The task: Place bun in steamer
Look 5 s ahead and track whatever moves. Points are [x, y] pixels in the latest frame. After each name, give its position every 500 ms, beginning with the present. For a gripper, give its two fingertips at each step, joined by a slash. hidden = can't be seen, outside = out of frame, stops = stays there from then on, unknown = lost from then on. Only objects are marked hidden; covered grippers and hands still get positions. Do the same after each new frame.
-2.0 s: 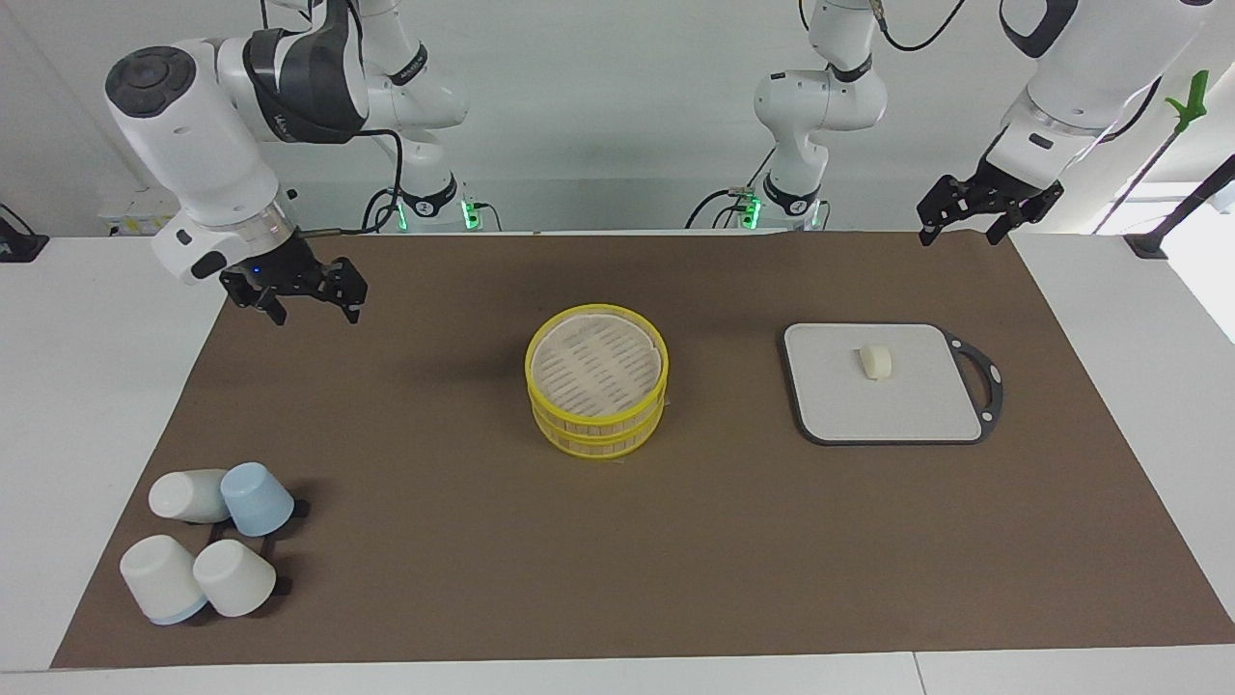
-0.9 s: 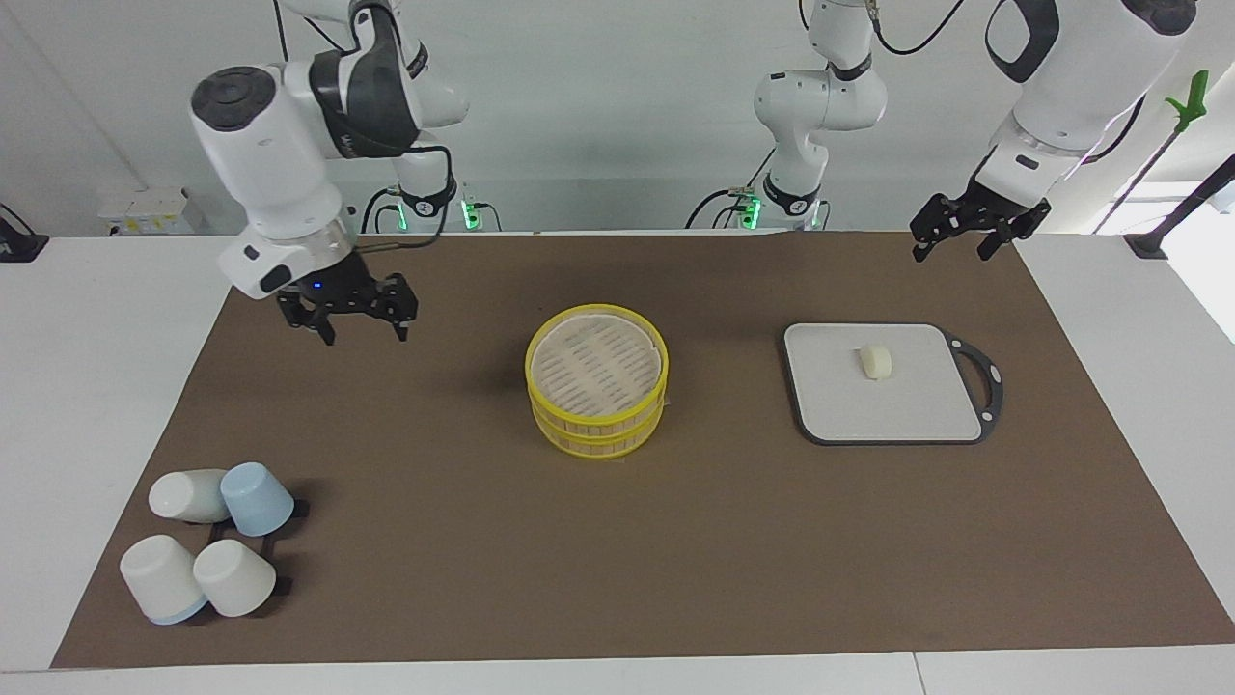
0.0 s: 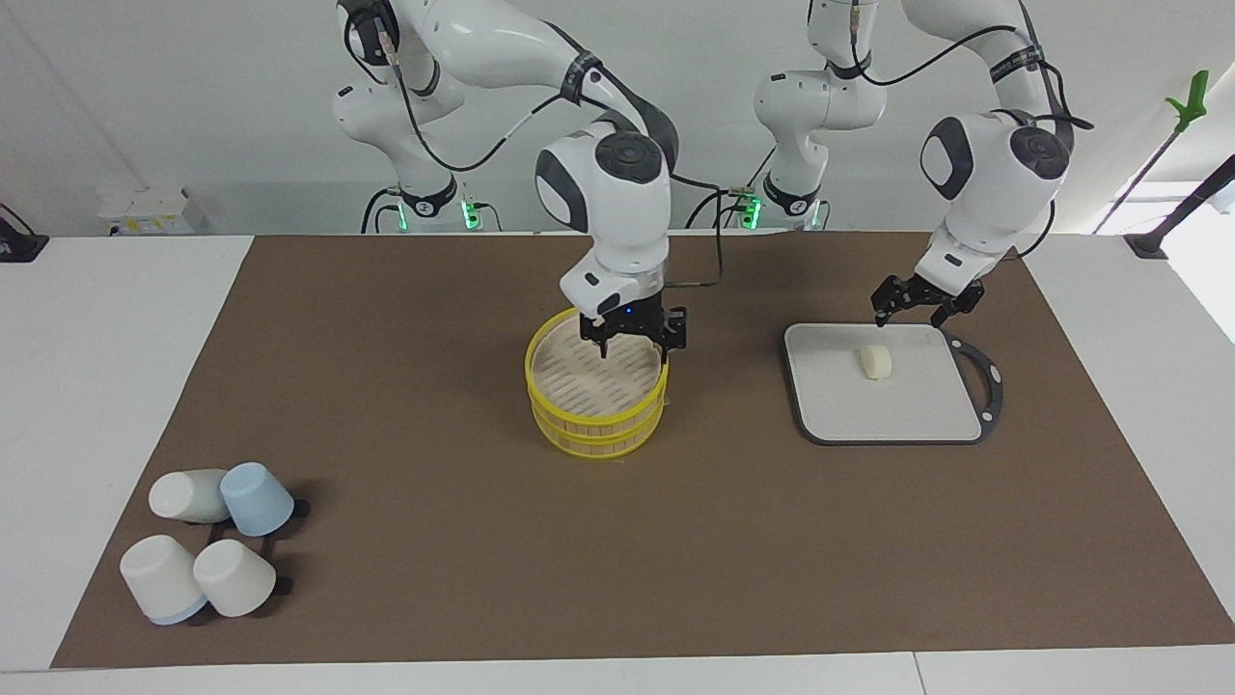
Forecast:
yellow-rimmed woven steamer lid: [596, 369] [596, 369] [598, 369] [546, 390] [418, 420] [357, 425] [352, 420] [354, 422] [358, 429] [368, 429] [420, 419]
small white bun: [876, 361] [876, 361] [878, 363] [879, 362] [875, 354] [788, 347] [639, 357] [594, 372] stops
robot's left gripper: [871, 336]/[921, 337] [854, 355]/[902, 356] [861, 360]/[890, 360] [866, 362]/[887, 362] [862, 350]/[883, 349] [738, 344]/[758, 340] [616, 357]/[637, 355] [579, 380]/[599, 378] [571, 380]/[617, 374] [672, 347]/[723, 333] [818, 320]/[869, 306]
robot's right gripper: [628, 366]/[681, 374] [649, 370]/[697, 378] [662, 377]/[674, 379] [619, 392]/[625, 393] [499, 408]/[505, 407] [441, 407]/[448, 406] [437, 405]/[443, 404] [438, 407]/[444, 406] [440, 410]/[446, 410] [442, 415]/[448, 415] [500, 408]/[505, 408]

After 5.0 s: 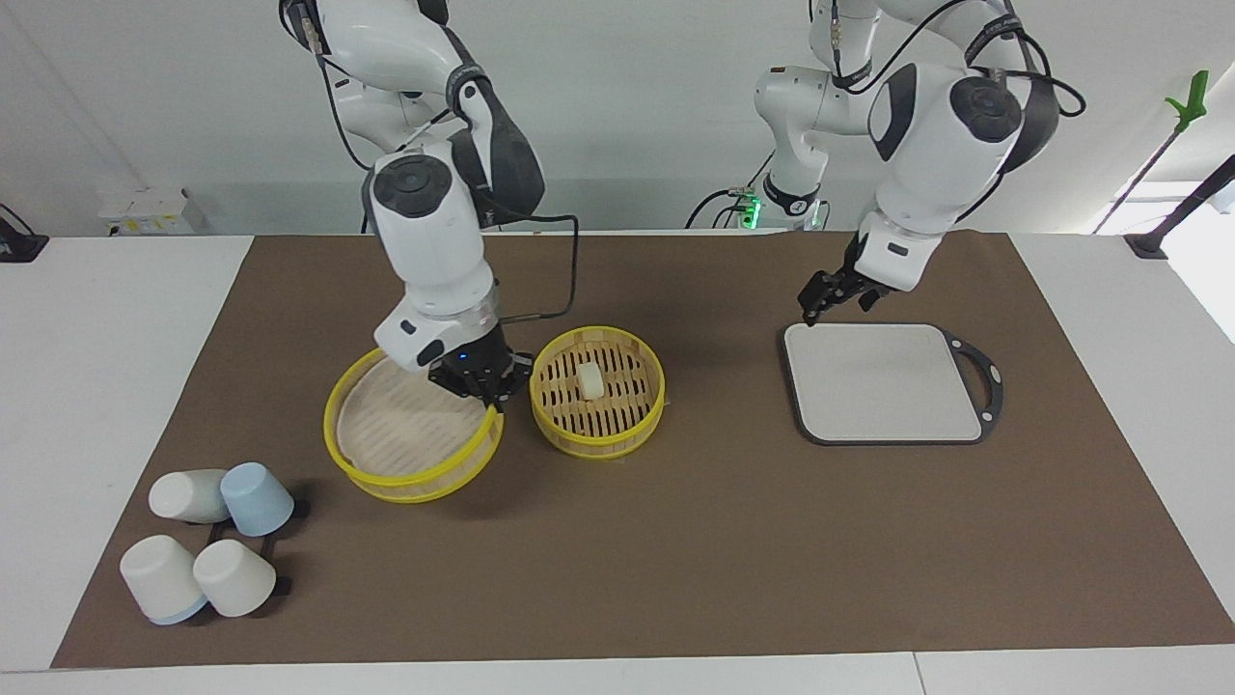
yellow-rimmed woven steamer lid: [413, 421] [500, 393] [595, 352] [598, 362] stops
robot's left gripper: [809, 323]/[860, 309] [881, 279]/[936, 271] [894, 247]/[953, 243] [912, 243]/[972, 237] [917, 258]/[977, 251] stops
robot's right gripper: [488, 409]/[494, 409] [607, 372]/[612, 372] [664, 353]/[669, 353] [666, 366]/[671, 366] [662, 371]/[667, 371] [663, 374]/[668, 375] [662, 376]/[667, 376] [640, 372]/[676, 375] [496, 378]/[560, 380] [324, 348]/[395, 338] [288, 313]/[358, 307]

